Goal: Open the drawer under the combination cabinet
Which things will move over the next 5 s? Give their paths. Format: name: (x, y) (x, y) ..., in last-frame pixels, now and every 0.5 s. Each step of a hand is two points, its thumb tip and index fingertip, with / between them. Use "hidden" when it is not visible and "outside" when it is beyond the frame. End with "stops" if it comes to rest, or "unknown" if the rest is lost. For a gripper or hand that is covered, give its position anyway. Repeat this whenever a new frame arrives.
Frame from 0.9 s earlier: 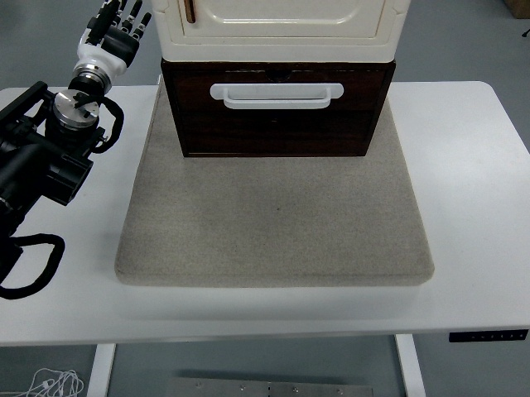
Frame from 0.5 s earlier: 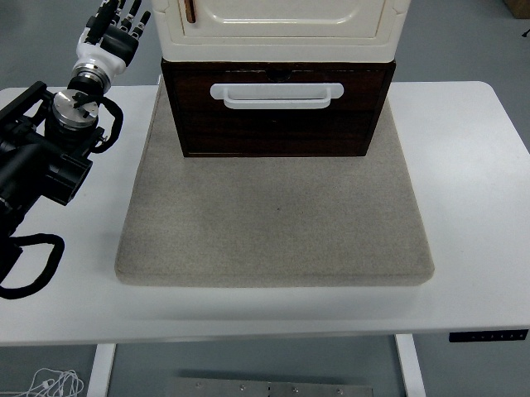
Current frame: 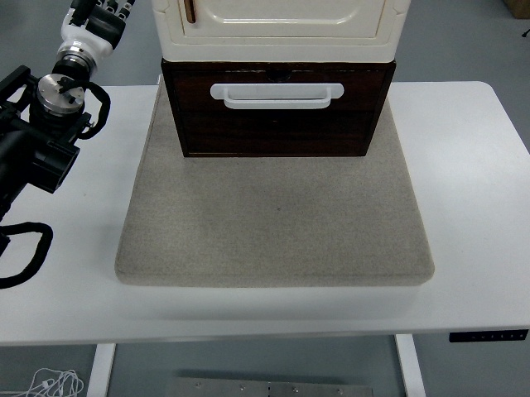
black and white robot hand: (93, 0)/(98, 0) outside outside outside outside (306, 112)/(332, 38) (275, 140)/(283, 82) (277, 139)/(279, 88) (273, 144)/(275, 94) (272, 151)/(271, 100) (271, 160)/(271, 109)

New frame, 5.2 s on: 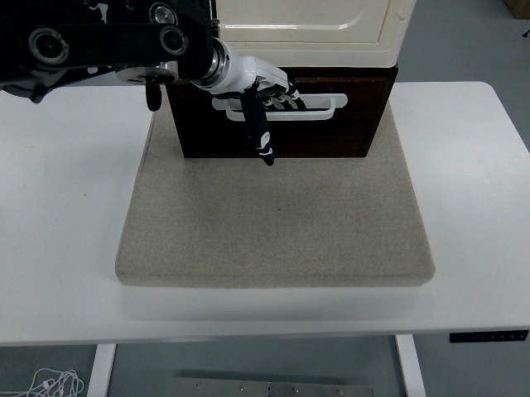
dark wooden drawer with white handle: (281, 99) (281, 103) (280, 107) (281, 109) stops
black and white robot hand: (270, 164)/(272, 112) (267, 168)/(272, 119) (262, 171)/(269, 125) (261, 175)/(269, 129) (271, 175)/(281, 127) (338, 109)/(351, 70) outside outside outside outside outside

